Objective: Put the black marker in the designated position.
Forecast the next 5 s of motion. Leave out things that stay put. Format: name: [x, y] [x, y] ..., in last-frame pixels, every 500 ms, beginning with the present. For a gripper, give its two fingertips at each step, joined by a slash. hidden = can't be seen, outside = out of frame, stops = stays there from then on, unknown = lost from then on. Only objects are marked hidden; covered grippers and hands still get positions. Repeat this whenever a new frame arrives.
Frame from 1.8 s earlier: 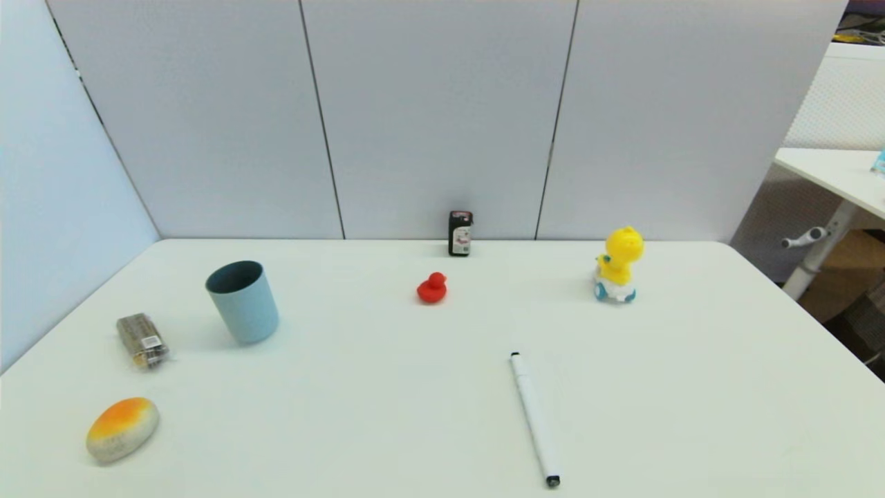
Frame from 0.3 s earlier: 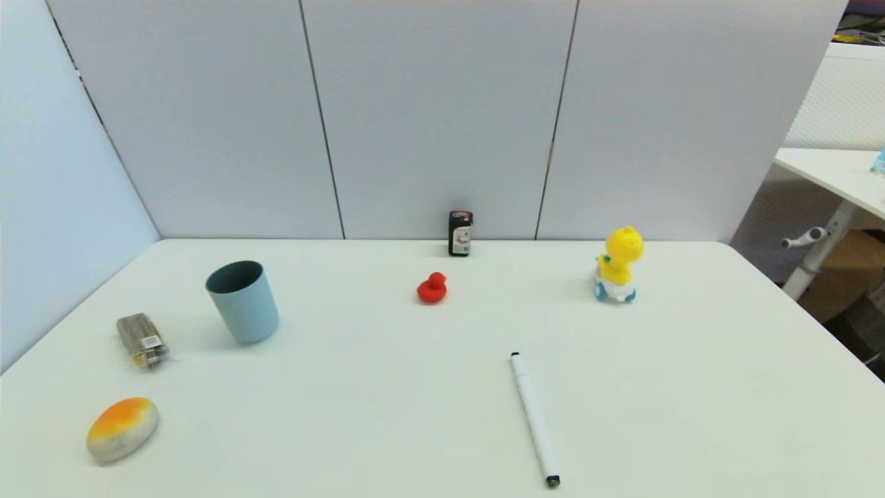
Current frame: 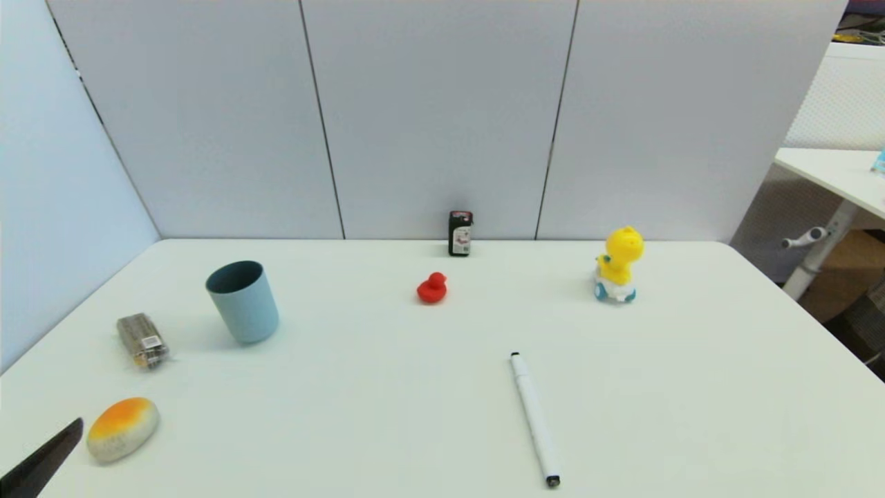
robot's left gripper: outside/[82, 419] [238, 274]/[299, 368] [467, 248]/[531, 338] [502, 289]/[592, 326] [470, 362]/[555, 357] [485, 370]/[568, 373] [495, 382]/[576, 389] [495, 388]/[574, 396] [518, 393]/[553, 396] [536, 369]/[545, 369] [411, 227]/[421, 229]

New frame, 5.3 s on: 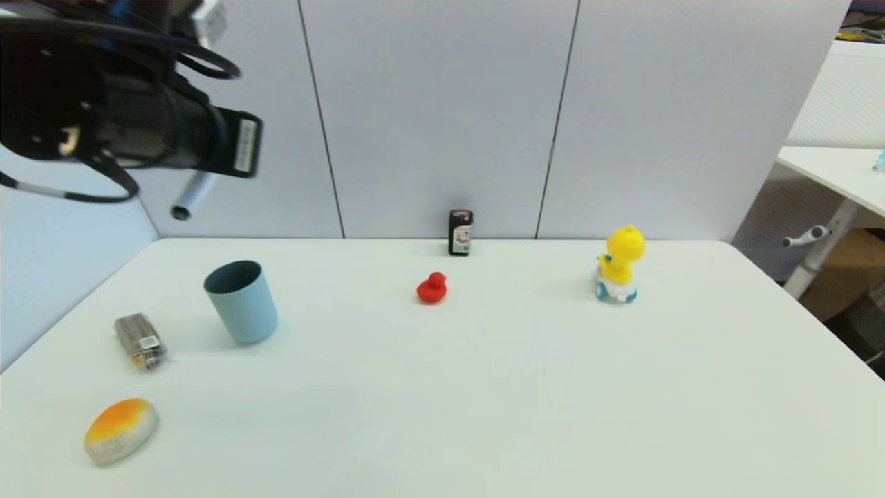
white marker with black ends: [212, 169] [231, 175] [254, 198] [277, 220] [282, 215] [288, 212] [295, 231] stops
robot's left gripper: [230, 140]/[241, 142] [232, 162]/[234, 168] [274, 194]/[273, 201] [284, 217]/[283, 224] [286, 211]/[286, 217] [295, 206]/[295, 211] [302, 226]/[302, 231] [304, 236]/[304, 241] [305, 233]/[304, 254] [297, 210]/[297, 248] [242, 124]/[260, 176]

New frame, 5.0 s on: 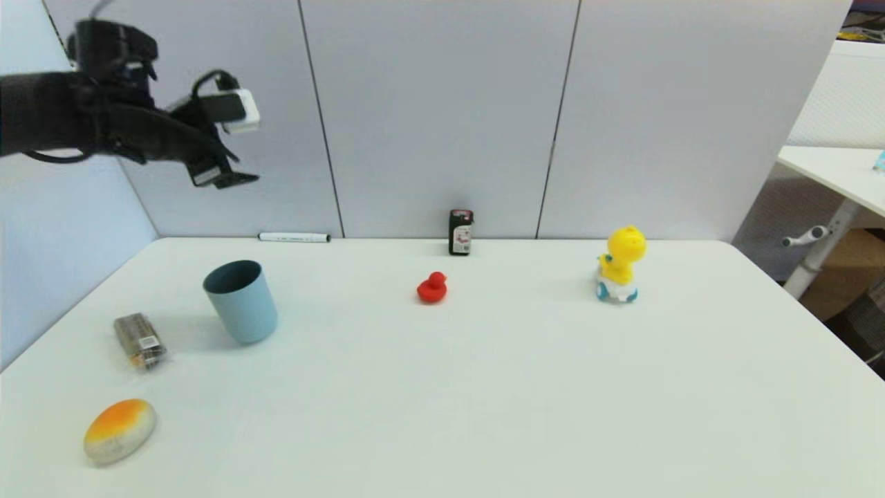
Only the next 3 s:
robot's left gripper: [242, 124]/[260, 176] [36, 68]/[148, 111] [7, 318]/[114, 352] outside outside outside outside

